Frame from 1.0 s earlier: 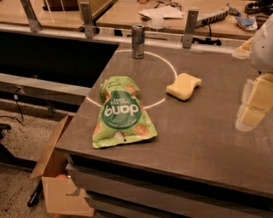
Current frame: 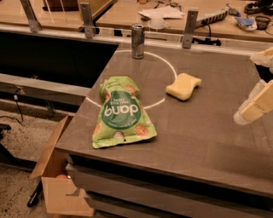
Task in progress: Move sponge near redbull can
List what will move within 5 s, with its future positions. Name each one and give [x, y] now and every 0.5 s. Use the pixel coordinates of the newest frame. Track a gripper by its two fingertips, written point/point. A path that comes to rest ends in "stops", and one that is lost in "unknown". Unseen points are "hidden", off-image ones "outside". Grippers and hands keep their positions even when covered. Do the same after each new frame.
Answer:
yellow sponge: [184, 86] [184, 86] [184, 86] [184, 86] [184, 86] [184, 86] [183, 85] [182, 83] [179, 80] [172, 66] [165, 60]
robot gripper: [238, 120]/[252, 58] [225, 111]/[252, 60] [218, 104]/[250, 59] [208, 100]/[239, 60] [195, 97]/[225, 59] [187, 97]/[213, 61] [183, 96]/[200, 68] [179, 94]/[190, 74] [177, 90]/[182, 76] [170, 75]/[175, 62] [162, 69]/[167, 57]

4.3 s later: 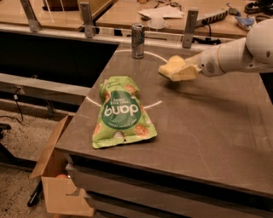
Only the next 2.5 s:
yellow sponge: [174, 68] [167, 62] [160, 56] [154, 52] [149, 53] [150, 61]
robot gripper: [172, 77]/[177, 64] [165, 71]/[170, 59] [158, 65]/[162, 53] [151, 61]/[156, 49] [146, 61]/[151, 50] [142, 64]/[160, 46]

